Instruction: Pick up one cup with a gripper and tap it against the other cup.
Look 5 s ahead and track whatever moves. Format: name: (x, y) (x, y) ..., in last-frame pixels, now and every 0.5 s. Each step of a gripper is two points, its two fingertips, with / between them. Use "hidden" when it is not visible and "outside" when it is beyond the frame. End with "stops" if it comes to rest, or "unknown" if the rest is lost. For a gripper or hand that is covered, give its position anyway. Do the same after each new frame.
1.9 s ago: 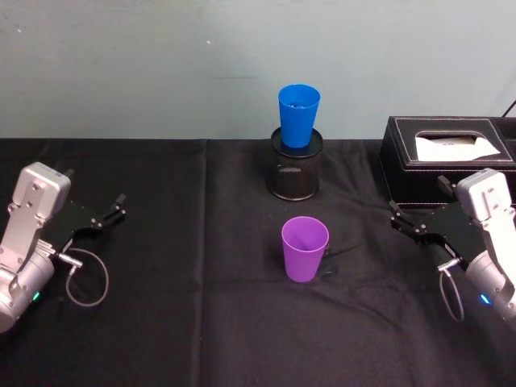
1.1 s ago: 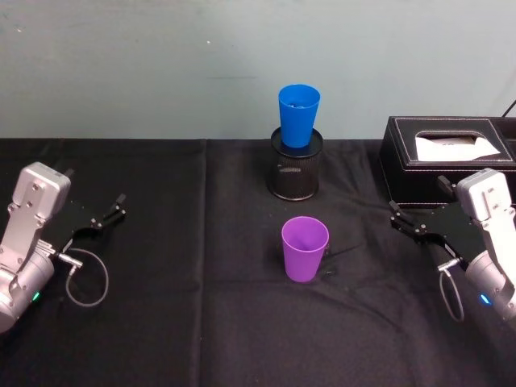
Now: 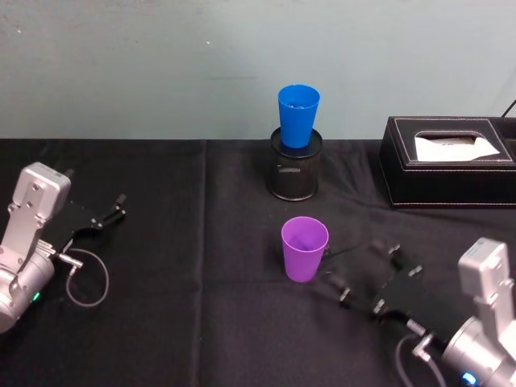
purple plastic cup: (304, 248) (304, 248) (304, 248) (304, 248) (305, 248) (308, 211) (312, 174) (315, 162) stops
robot's right gripper: (333, 280)/(371, 247) (297, 282)/(332, 246) (285, 256)/(320, 224) (279, 246)/(314, 216) (280, 244)/(311, 218) (282, 228)/(309, 204) (287, 164)/(315, 140) (290, 152)/(319, 129) stops

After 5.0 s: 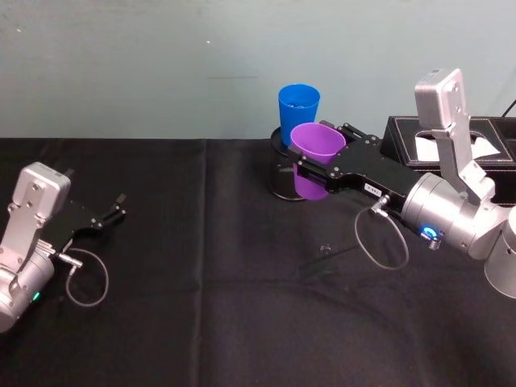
purple plastic cup: (316, 160) (316, 160) (316, 160) (316, 160) (316, 160) (316, 160) (316, 160) (314, 163) (309, 144) (308, 124) (309, 111)
robot's right gripper: (291, 151)/(319, 128) (291, 151)/(319, 128) (291, 151)/(319, 128) (291, 151)/(319, 128) (291, 151)/(319, 128) (291, 151)/(319, 128) (291, 151)/(319, 128) (291, 153)/(319, 133) (286, 136)/(313, 118) (286, 114)/(313, 96) (286, 98)/(313, 80)

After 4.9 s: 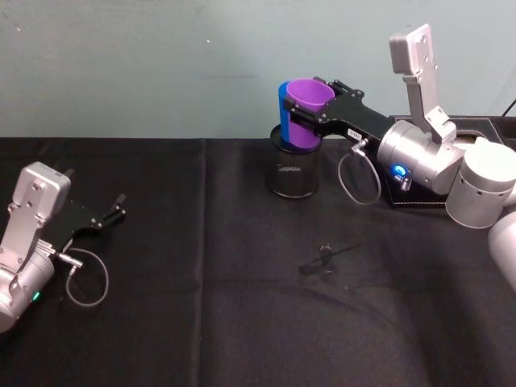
robot's right gripper: (286, 101)/(313, 84) (287, 90)/(314, 74) stops

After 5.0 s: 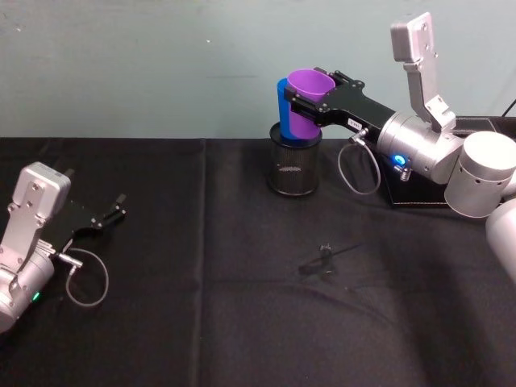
purple plastic cup: (309, 102) (312, 132) (315, 162) (316, 193) (312, 227) (310, 238) (312, 239) stops
robot's right gripper: (287, 91)/(313, 75) (287, 91)/(313, 75) (278, 124)/(305, 103) (295, 192)/(323, 169) (290, 224)/(318, 200) (288, 233)/(315, 210) (289, 235)/(317, 211) (284, 230)/(322, 199) (329, 177)/(375, 153) (359, 189)/(406, 175) (353, 195)/(399, 180)

